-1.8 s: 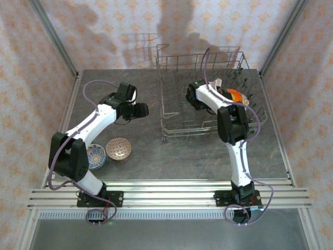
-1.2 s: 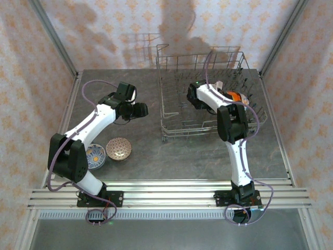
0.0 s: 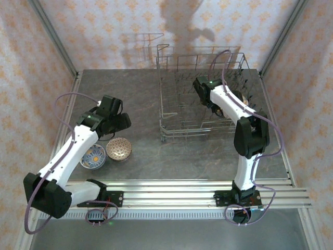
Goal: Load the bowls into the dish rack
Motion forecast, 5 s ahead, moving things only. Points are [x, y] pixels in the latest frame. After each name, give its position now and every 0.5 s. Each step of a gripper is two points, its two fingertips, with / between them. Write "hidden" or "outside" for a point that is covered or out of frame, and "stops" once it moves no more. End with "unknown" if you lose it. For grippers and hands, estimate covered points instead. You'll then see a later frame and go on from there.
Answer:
brown lattice-patterned bowl: [119, 149] [119, 149] [119, 149] [120, 148] [123, 147] [125, 144] [127, 133] [131, 116] [148, 98] [161, 91] [167, 91]
robot's left gripper: [113, 126]/[126, 122] [103, 144]/[115, 140] [104, 153]/[115, 149] [108, 154]/[113, 151] [112, 150]/[113, 150] [113, 147]/[113, 147] [114, 141]/[114, 141] [119, 119]/[119, 119] [135, 98]/[135, 98] [149, 90]/[149, 90] [155, 91]/[156, 91]
robot's right gripper: [224, 106]/[240, 101] [216, 107]/[235, 104] [215, 113]/[234, 111] [215, 113]/[234, 111] [214, 114]/[233, 112] [212, 111]/[231, 109] [206, 104]/[225, 103] [193, 92]/[209, 92] [176, 91]/[189, 90] [172, 92]/[182, 91] [175, 93]/[182, 93]

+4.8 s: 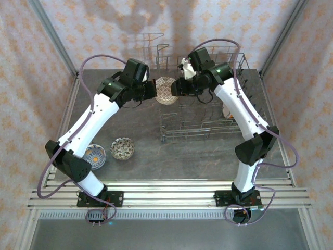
brown lattice-patterned bowl: [166, 91] [168, 91] [169, 91] [171, 92] [175, 93] [191, 91] [206, 89] hidden [237, 91] [235, 91] [230, 91]
robot's left gripper: [154, 91]/[154, 91] [156, 91]/[156, 90] [156, 91]/[157, 91] [158, 92]/[158, 92] [160, 93]/[161, 93] [151, 89]/[163, 87] [140, 102]/[149, 100] [146, 111]/[153, 111] [151, 118]/[157, 119] [153, 123]/[159, 123] [142, 113]/[149, 113]
robot's right gripper: [173, 93]/[180, 93] [177, 93]/[181, 93] [178, 93]/[182, 93] [183, 94]/[183, 94] [186, 94]/[186, 94] [199, 93]/[199, 93] [232, 92]/[232, 92] [244, 98]/[244, 98] [242, 93]/[242, 93] [238, 90]/[238, 90] [231, 90]/[231, 90]

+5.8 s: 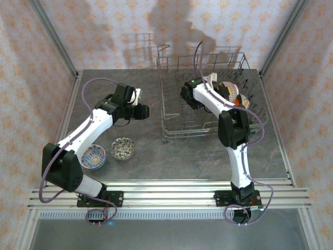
brown lattice-patterned bowl: [229, 92] [229, 95] [226, 98] [226, 101] [226, 104] stops
robot's left gripper: [140, 113]/[148, 113] [140, 114]/[148, 114] [141, 114]/[148, 114] [140, 114]/[148, 114] [138, 114]/[146, 113] [130, 116]/[139, 113] [111, 142]/[120, 137] [110, 156]/[118, 149] [112, 161]/[118, 154] [117, 157]/[120, 154] [120, 156]/[122, 153]
robot's right gripper: [231, 91]/[231, 91] [230, 94]/[230, 94] [225, 98]/[226, 97] [220, 103]/[224, 100] [218, 108]/[228, 101] [213, 103]/[228, 99] [212, 104]/[228, 101] [210, 107]/[227, 105] stops

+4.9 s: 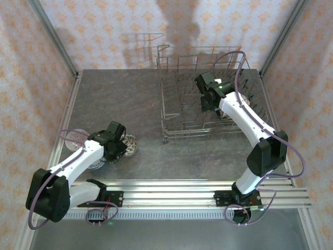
pink bowl with leaf-patterned interior: [126, 146] [130, 143] [138, 104] [149, 81] [168, 78] [171, 79] [174, 80] [192, 81] [211, 83] [223, 86] [224, 90]
robot's left gripper: [119, 156]/[122, 153] [122, 150]/[122, 150] [126, 110]/[126, 110] [140, 86]/[140, 86] [157, 80]/[158, 80] [161, 82]/[161, 82] [161, 83]/[161, 83] [142, 76]/[153, 74] [140, 97]/[150, 96] [147, 111]/[155, 110] [151, 114]/[159, 113]
robot's right gripper: [210, 106]/[226, 104] [209, 103]/[225, 101] [201, 84]/[218, 83] [188, 75]/[203, 75] [177, 77]/[187, 76] [179, 78]/[184, 77] [183, 80]/[184, 80] [202, 80]/[202, 80] [228, 89]/[228, 89] [229, 92]/[230, 92] [232, 92]/[232, 92]

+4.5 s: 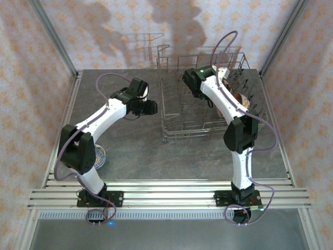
brown lattice-patterned bowl: [225, 106] [228, 106] [230, 106] stops
pink bowl with leaf-patterned interior: [223, 86] [224, 90] [225, 93] [226, 96] [225, 97] [223, 97] [223, 104] [223, 107] stops
robot's left gripper: [146, 110]/[155, 110] [151, 114]/[159, 113] [157, 120]/[166, 120] [158, 123]/[166, 123] [158, 121]/[166, 121] [155, 117]/[164, 117] [154, 116]/[163, 116] [153, 115]/[161, 115] [151, 112]/[160, 111] [151, 112]/[160, 111] [133, 114]/[143, 110]
robot's right gripper: [229, 92]/[230, 92] [232, 92]/[232, 92] [233, 96]/[234, 96] [232, 96]/[232, 96] [230, 95]/[230, 95] [227, 95]/[227, 95] [224, 103]/[227, 102] [221, 105]/[228, 101] [221, 106]/[231, 100] [217, 108]/[229, 102] [211, 103]/[227, 100]

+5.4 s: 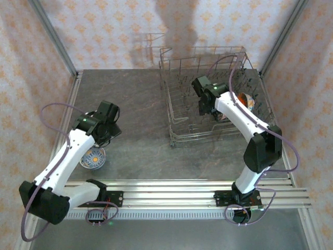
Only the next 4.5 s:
blue and yellow floral bowl: [93, 156] [93, 156] [93, 156] [92, 157] [92, 158] [91, 158] [91, 159] [91, 152] [106, 144] [130, 136]
robot's left gripper: [104, 138]/[114, 131] [92, 154]/[101, 147] [98, 151]/[106, 145] [101, 152]/[104, 150] [100, 151]/[104, 149] [102, 150]/[103, 149] [100, 150]/[100, 150] [101, 143]/[101, 143] [114, 128]/[114, 128] [145, 128]/[145, 128]
robot's right gripper: [207, 110]/[223, 108] [205, 111]/[221, 110] [202, 114]/[217, 112] [201, 113]/[216, 111] [201, 113]/[216, 110] [201, 113]/[215, 111] [199, 113]/[214, 110] [198, 113]/[213, 110] [199, 110]/[214, 108] [204, 107]/[220, 106]

